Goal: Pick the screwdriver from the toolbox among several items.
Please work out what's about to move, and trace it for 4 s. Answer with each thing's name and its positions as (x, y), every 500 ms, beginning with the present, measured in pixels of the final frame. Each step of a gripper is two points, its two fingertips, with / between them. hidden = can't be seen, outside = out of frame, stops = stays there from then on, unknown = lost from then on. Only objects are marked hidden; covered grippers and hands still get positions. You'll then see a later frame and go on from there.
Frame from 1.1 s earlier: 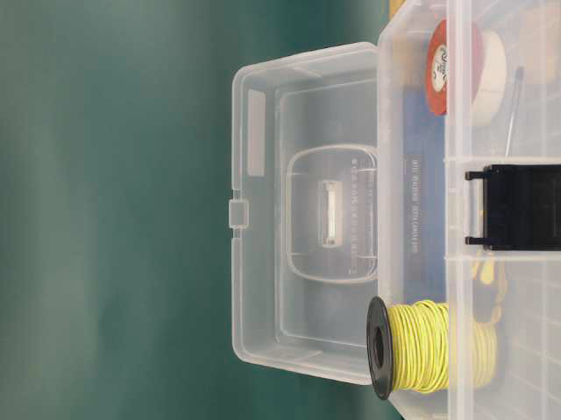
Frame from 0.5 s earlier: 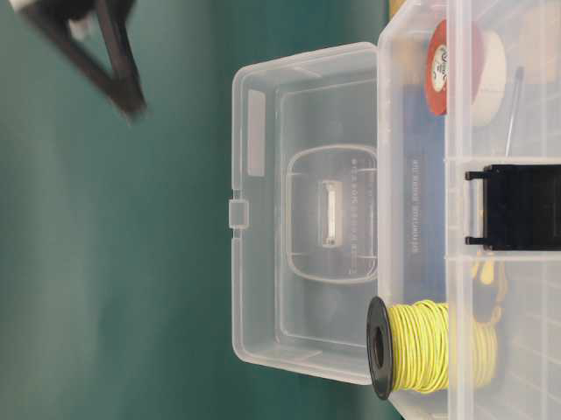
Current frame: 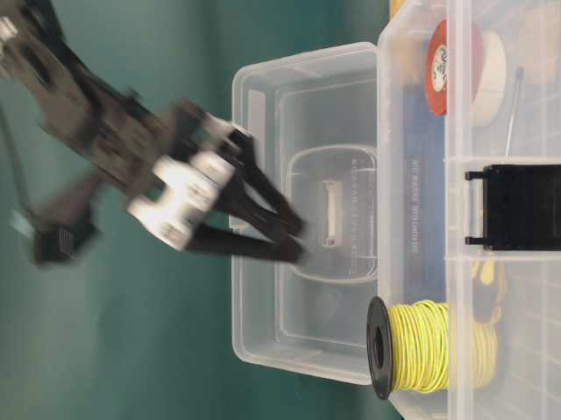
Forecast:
yellow and black screwdriver: (499, 222) (463, 218) (426, 215) (355, 199) (376, 217) hidden hidden hidden hidden
black robot gripper: (302, 257)/(305, 229) (339, 252)/(341, 229) (375, 247)/(377, 228) (360, 231)/(363, 215) (391, 256)/(395, 237) outside outside outside (261, 117)/(284, 96)

